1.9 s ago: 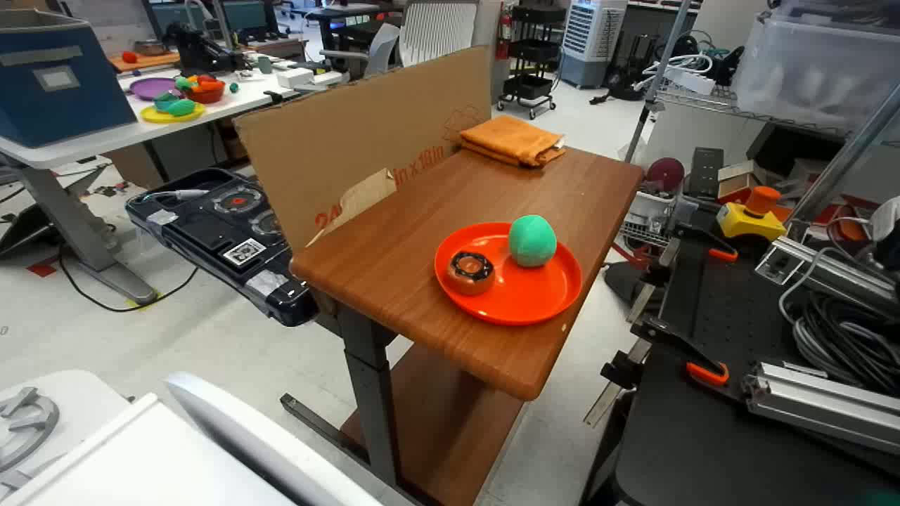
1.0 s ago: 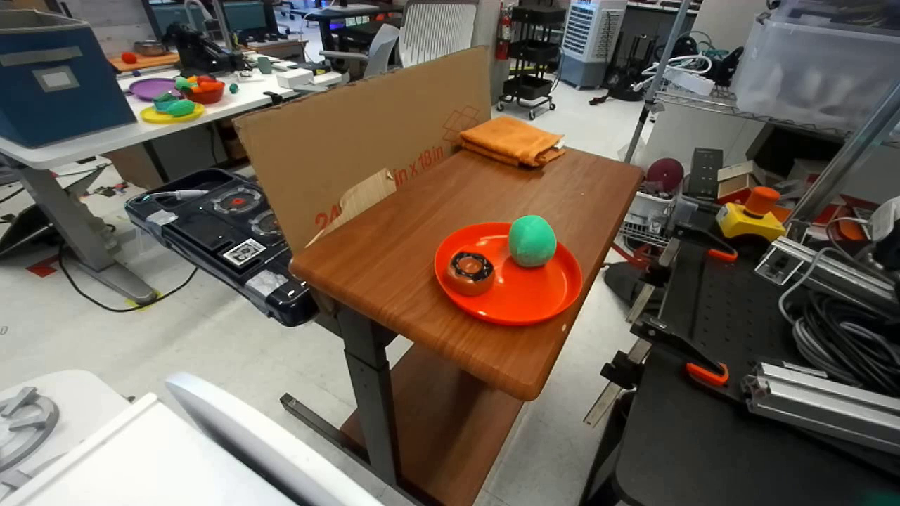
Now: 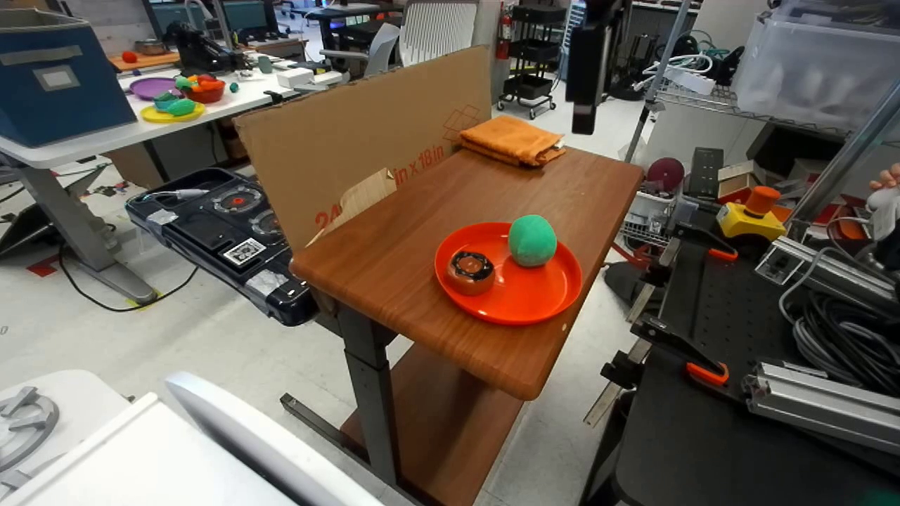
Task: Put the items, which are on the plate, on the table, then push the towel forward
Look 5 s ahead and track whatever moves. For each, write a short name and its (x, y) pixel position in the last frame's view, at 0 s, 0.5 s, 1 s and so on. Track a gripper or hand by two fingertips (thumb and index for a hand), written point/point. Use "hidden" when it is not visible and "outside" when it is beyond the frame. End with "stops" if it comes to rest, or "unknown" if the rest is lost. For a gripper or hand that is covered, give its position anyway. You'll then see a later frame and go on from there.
green ball: (532, 240) (532, 240) (532, 240) (532, 240) (532, 240) (532, 240) (525, 234) (500, 176) (460, 161) (431, 176) (420, 188)
human hand: (885, 176)/(870, 186) (889, 197)/(877, 204) outside outside outside outside (893, 155)/(880, 167) (839, 173)/(825, 185) outside outside outside
gripper: (602, 89)/(586, 127) (536, 154)/(520, 197) (527, 201)/(513, 246) (538, 212)/(527, 258) (552, 207)/(541, 252) (536, 217)/(523, 260) (523, 235)/(517, 254) (497, 170)/(491, 181) (462, 160)/(454, 169) (423, 179)/(414, 189) (420, 189)/(410, 200)

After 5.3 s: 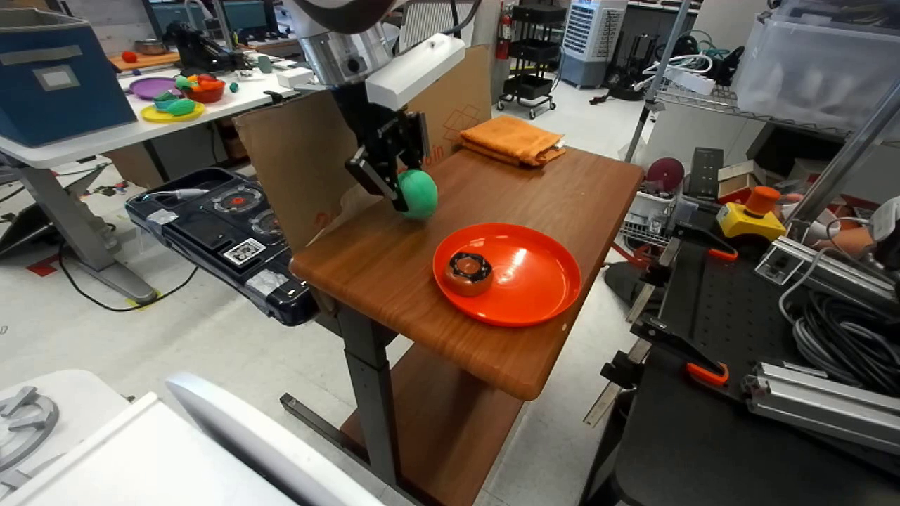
green ball: (415, 194) (406, 197) (398, 201) stops
gripper: (421, 188)/(404, 206) (406, 154)/(372, 191) (369, 202)/(333, 251) (392, 221)/(355, 274) (482, 224)/(450, 268) (581, 228)/(558, 268) (580, 209)/(562, 251) (549, 196)/(528, 237) (512, 220)/(491, 264) (494, 238)/(475, 286) (485, 254)/(471, 288)

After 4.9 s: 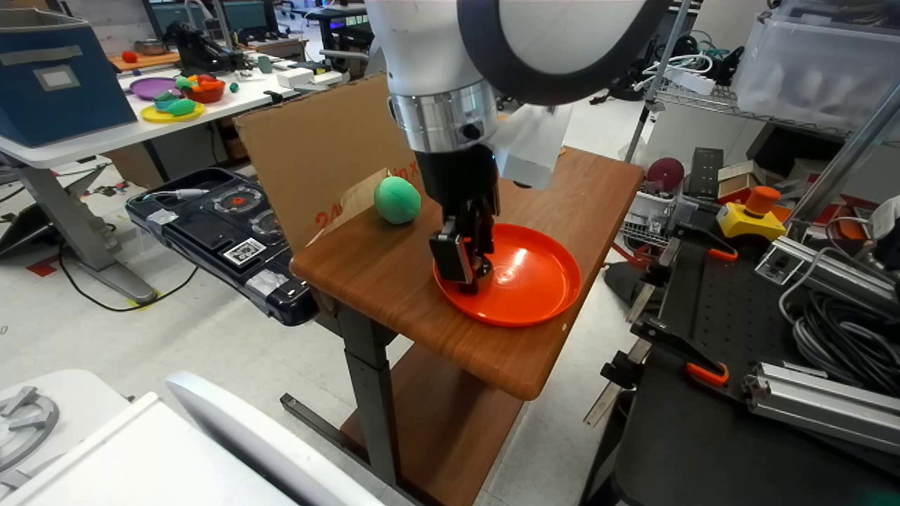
toy donut with sprinkles: (470, 273) (473, 267) (488, 219) (505, 169) (498, 164) (480, 182) (467, 195) stops
human hand: outside outside (872, 173)/(848, 190) outside outside outside (842, 183)/(824, 195) (797, 177)/(783, 190) (776, 183)/(766, 195) outside outside
gripper: (485, 251)/(470, 289) (485, 253)/(474, 287) (504, 206)/(492, 237) (527, 147)/(506, 164) (506, 157)/(483, 173) (483, 177)/(453, 199) (475, 149)/(443, 173) (529, 102)/(507, 117) (541, 83)/(523, 102) (529, 87)/(512, 111) (527, 86)/(507, 109)

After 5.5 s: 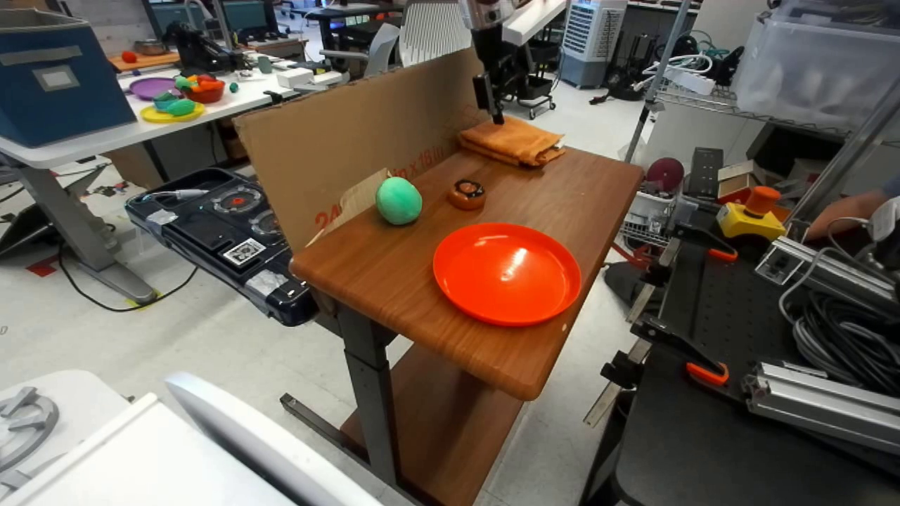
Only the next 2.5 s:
folded orange towel: (512, 141) (514, 142) (521, 154) (528, 171) (551, 181) (563, 186)
gripper: (524, 99)/(501, 123) (527, 138)/(502, 161) (534, 162)/(504, 175) (546, 180)/(515, 194) (571, 182)/(539, 196) (585, 174)/(554, 191)

